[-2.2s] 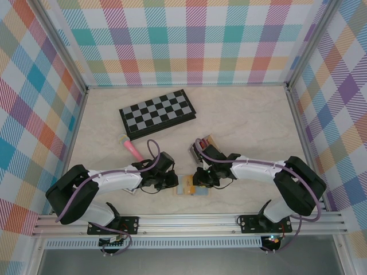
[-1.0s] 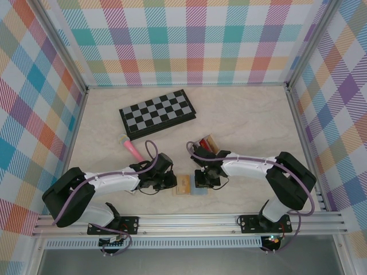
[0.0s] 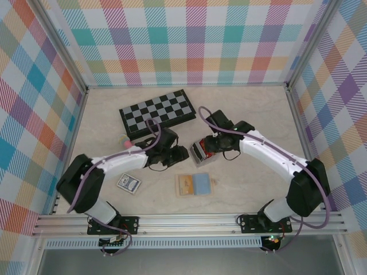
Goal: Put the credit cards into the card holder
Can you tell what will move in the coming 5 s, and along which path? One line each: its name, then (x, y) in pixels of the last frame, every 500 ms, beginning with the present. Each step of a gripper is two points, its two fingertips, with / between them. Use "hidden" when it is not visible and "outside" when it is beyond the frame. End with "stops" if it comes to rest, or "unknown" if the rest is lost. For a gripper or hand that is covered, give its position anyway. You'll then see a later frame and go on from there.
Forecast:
red credit card: (205, 147) (205, 147) (206, 148) (206, 148) (206, 148) (206, 148) (206, 147) (206, 146) (205, 144) (200, 139) (194, 142)
robot's left gripper: (179, 160)/(186, 156) (190, 155)/(196, 151) (192, 154)/(195, 152) (192, 154)/(195, 152) (192, 154)/(195, 152) (192, 154)/(195, 152) (192, 154)/(195, 152) (191, 154)/(195, 152) (184, 151)/(193, 145) (191, 141)/(195, 136) (193, 138)/(193, 138)
robot's right gripper: (208, 147)/(219, 145) (206, 151)/(212, 149) (204, 149)/(211, 147) (205, 148)/(211, 145) (207, 146)/(210, 144) (208, 144)/(210, 143) (209, 142)/(209, 142) (206, 142)/(206, 142) (210, 139)/(210, 139) (203, 136)/(203, 136) (203, 140)/(203, 140)

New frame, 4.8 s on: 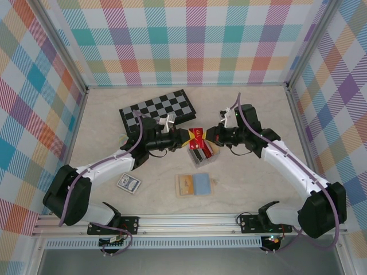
red credit card: (196, 138) (190, 147) (185, 178) (189, 179) (191, 182) (193, 183) (193, 183) (196, 183) (196, 184) (198, 184) (202, 184)
robot's left gripper: (194, 137)/(194, 137) (187, 146)/(187, 146) (183, 176)/(183, 176) (187, 177)/(187, 177) (189, 181)/(189, 181) (192, 180)/(192, 180) (191, 181)/(191, 181) (194, 181)/(194, 181) (192, 184)/(195, 183) (192, 184)/(193, 183) (197, 184)/(198, 184)
robot's right gripper: (203, 137)/(203, 137) (209, 152)/(214, 154) (209, 177)/(220, 178) (210, 181)/(217, 181) stops

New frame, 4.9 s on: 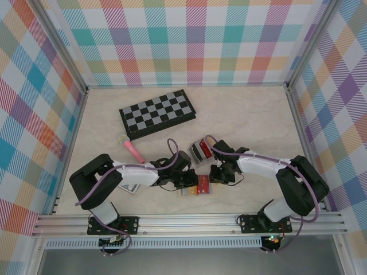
black credit card: (197, 152) (197, 152) (197, 152) (197, 152) (197, 152) (197, 153) (198, 153) (199, 152) (199, 146) (198, 142) (195, 140)
robot's left gripper: (197, 184)/(198, 183) (193, 184)/(196, 184) (186, 184)/(190, 184) (178, 170)/(185, 168) (169, 163)/(178, 157) (166, 165)/(176, 158) (165, 164)/(175, 157) (165, 165)/(175, 157) (165, 165)/(175, 157) (176, 153)/(183, 146) (188, 143)/(191, 139)
robot's right gripper: (212, 182)/(215, 182) (212, 182)/(215, 182) (211, 181)/(215, 182) (209, 162)/(218, 162) (196, 153)/(203, 150) (196, 152)/(203, 148) (199, 149)/(203, 147) (201, 148)/(202, 147) (199, 146)/(199, 146) (204, 140)/(204, 140) (199, 138)/(199, 138)

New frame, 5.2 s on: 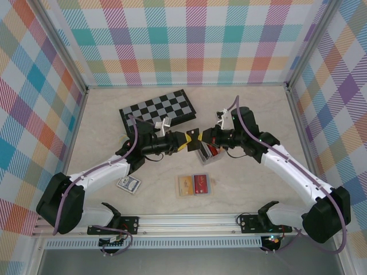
red credit card: (201, 184) (201, 184) (201, 184) (201, 184) (201, 184) (200, 184) (200, 183) (190, 184) stops
black credit card: (193, 140) (194, 139) (197, 142) (208, 164) (210, 182) (209, 181) (208, 179) (197, 179) (203, 179) (202, 178) (199, 181)
robot's left gripper: (189, 141)/(191, 139) (190, 138)/(190, 138) (190, 138)/(191, 137) (167, 170)/(179, 163) (169, 185)/(180, 181) (174, 185)/(182, 182) (177, 185)/(182, 183) (177, 183)/(182, 181) (175, 181)/(183, 179) (177, 183)/(184, 181) (177, 183)/(183, 182)
robot's right gripper: (199, 138)/(199, 138) (201, 139)/(203, 141) (200, 139)/(200, 139) (209, 168)/(209, 168) (213, 181)/(213, 181) (211, 180)/(211, 180) (209, 178)/(209, 178) (199, 178)/(199, 178) (205, 179)/(206, 179) (204, 178)/(205, 178) (202, 180)/(203, 180)

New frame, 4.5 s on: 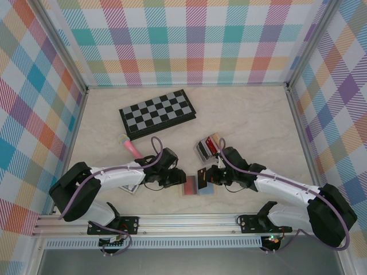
black credit card: (202, 178) (199, 181) (196, 184) (194, 184) (191, 185) (190, 186) (186, 186) stops
robot's left gripper: (177, 183)/(184, 181) (177, 183)/(183, 182) (177, 184)/(183, 182) (177, 184)/(183, 183) (177, 184)/(182, 183) (177, 184)/(182, 183) (176, 184)/(181, 182) (175, 171)/(185, 168) (190, 155)/(199, 152) (188, 153)/(197, 149) (173, 155)/(182, 150)
robot's right gripper: (205, 178)/(205, 178) (202, 179)/(203, 179) (199, 183)/(199, 183) (197, 184)/(198, 184) (195, 185)/(198, 186) (196, 186)/(197, 187) (191, 185)/(193, 186) (216, 154)/(224, 156) (219, 145)/(228, 145) (210, 147)/(215, 147) (201, 149)/(208, 146)

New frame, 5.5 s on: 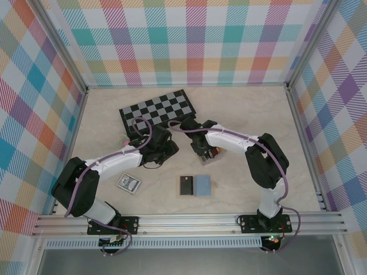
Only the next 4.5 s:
robot's left gripper: (166, 155)/(174, 149) (166, 156)/(174, 149) (166, 156)/(174, 149) (166, 156)/(174, 149) (166, 156)/(175, 150) (167, 156)/(175, 150) (167, 156)/(176, 150) (168, 156)/(176, 150) (168, 156)/(176, 150) (174, 152)/(181, 145)
robot's right gripper: (203, 150)/(209, 146) (205, 147)/(210, 145) (207, 146)/(210, 144) (205, 149)/(211, 145) (208, 147)/(212, 144) (208, 145)/(213, 142) (207, 146)/(213, 144) (203, 148)/(208, 146) (196, 149)/(203, 147) (195, 151)/(203, 147)

